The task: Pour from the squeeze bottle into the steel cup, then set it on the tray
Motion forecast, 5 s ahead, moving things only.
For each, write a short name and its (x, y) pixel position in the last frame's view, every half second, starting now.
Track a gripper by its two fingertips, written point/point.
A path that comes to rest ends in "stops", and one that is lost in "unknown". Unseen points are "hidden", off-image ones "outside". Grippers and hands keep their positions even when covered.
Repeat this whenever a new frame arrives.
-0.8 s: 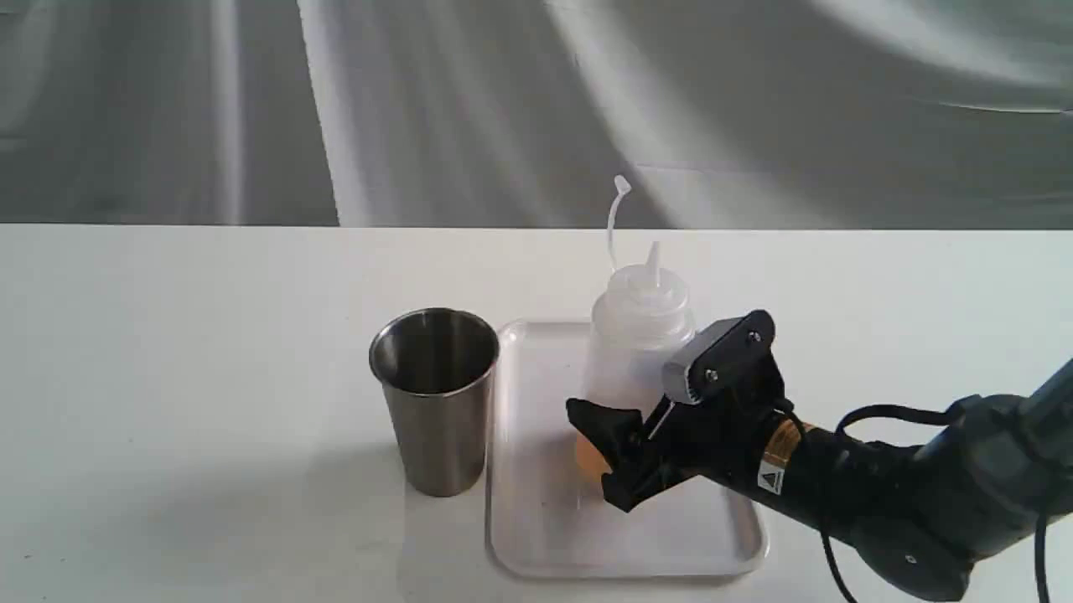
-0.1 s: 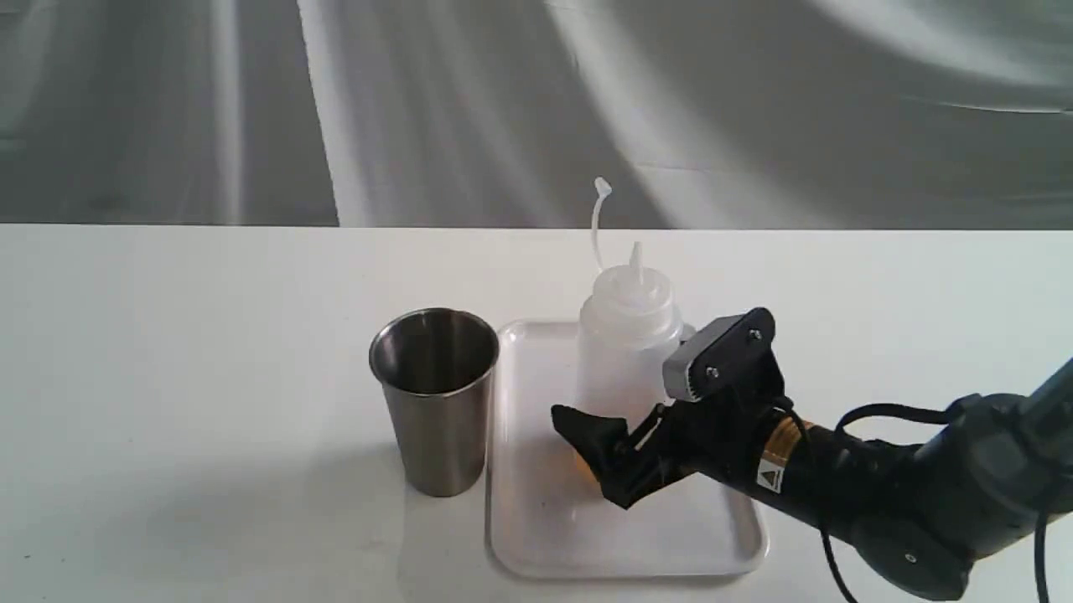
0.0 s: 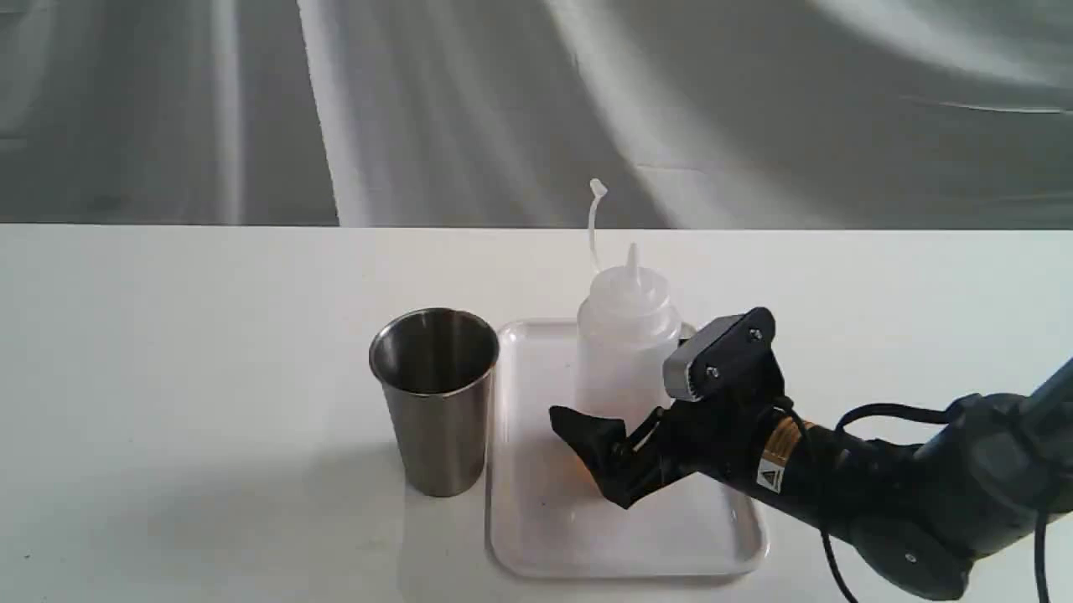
robot's right gripper: (560, 417)/(644, 351) (559, 420)/(646, 353) (560, 421)/(648, 359) (574, 435)/(664, 365) (603, 452)/(698, 377) (659, 428)/(770, 346) (789, 378)/(827, 350) (922, 328)/(922, 328) (1036, 284)/(1036, 284) outside outside

